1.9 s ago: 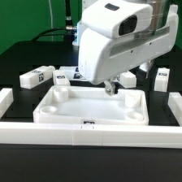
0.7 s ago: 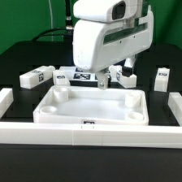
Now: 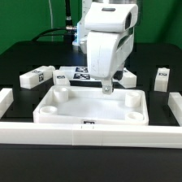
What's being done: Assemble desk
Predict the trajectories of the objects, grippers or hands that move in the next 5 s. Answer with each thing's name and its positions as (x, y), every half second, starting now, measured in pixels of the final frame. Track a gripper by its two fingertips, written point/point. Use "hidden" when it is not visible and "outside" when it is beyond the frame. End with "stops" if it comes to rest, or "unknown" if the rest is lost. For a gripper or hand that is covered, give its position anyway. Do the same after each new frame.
white square tabletop: (93, 107) (93, 107) (93, 107) (93, 107) (93, 108) (92, 108) (108, 110) (120, 111) (124, 111) stops
gripper: (109, 91)/(117, 79) (107, 94)/(112, 83) (108, 100)/(110, 89) (107, 106)/(109, 94) (108, 101)/(108, 98) (108, 100)/(108, 99) (118, 101)/(118, 99) (130, 101)/(129, 100) (132, 103)/(131, 97) (132, 105)/(131, 91) (142, 80)/(149, 71)

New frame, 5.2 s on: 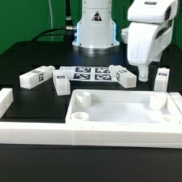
white table leg with tags: (162, 79) (162, 79) (162, 79) (162, 79) (162, 79) (162, 79) (162, 79) (162, 79) (162, 79) (161, 79) (160, 69)
gripper: (146, 78)/(154, 69) (142, 78)/(157, 70) (142, 76)/(168, 73) (144, 74)/(173, 74) (147, 74)/(176, 75) (144, 75)/(172, 76) (147, 77)/(175, 77) (146, 79)/(174, 79) (148, 81)/(173, 81) (150, 83)/(170, 83) (154, 83)/(165, 83)

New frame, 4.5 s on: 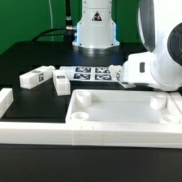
white table leg with tags: (161, 79) (160, 69) (159, 60) (158, 50) (159, 46) (160, 42) (162, 42) (164, 44) (169, 53) (177, 61) (177, 65)
gripper: (150, 83)/(170, 83) (154, 83)/(165, 83) (156, 81)/(168, 81) (151, 53)/(164, 52) (153, 50)/(166, 49) (154, 43)/(168, 41) (153, 44)/(168, 42) (155, 36)/(172, 34) (163, 41)/(180, 39) (169, 47)/outside (172, 50)/outside

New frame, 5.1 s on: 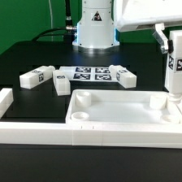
white table leg with tags: (177, 66) (176, 73) (176, 78) (174, 81) (173, 84) (172, 88) (172, 91) stops
gripper: (172, 51)/outside (171, 60)/outside (172, 63)/outside (172, 65)/outside (170, 68)/outside (169, 74)/outside (168, 77)/outside (158, 78)/outside (162, 60)/outside (164, 61)/outside (168, 60)/outside

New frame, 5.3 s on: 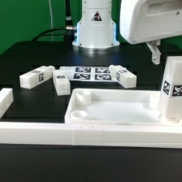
gripper: (163, 62)/outside (157, 64)/outside (160, 64)/outside (160, 73)/outside (167, 71)/outside (166, 71)/outside (167, 70)/outside (168, 70)/outside (159, 69)/outside (158, 72)/outside (160, 74)/outside

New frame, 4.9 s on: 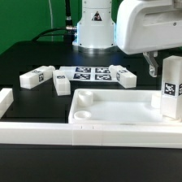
gripper: (160, 74)/outside (161, 77)/outside (167, 77)/(180, 70) (167, 76)/(179, 72) (166, 75)/outside (166, 74)/outside (168, 74)/outside (171, 74)/outside (163, 71)/outside (158, 74)/outside (158, 76)/outside

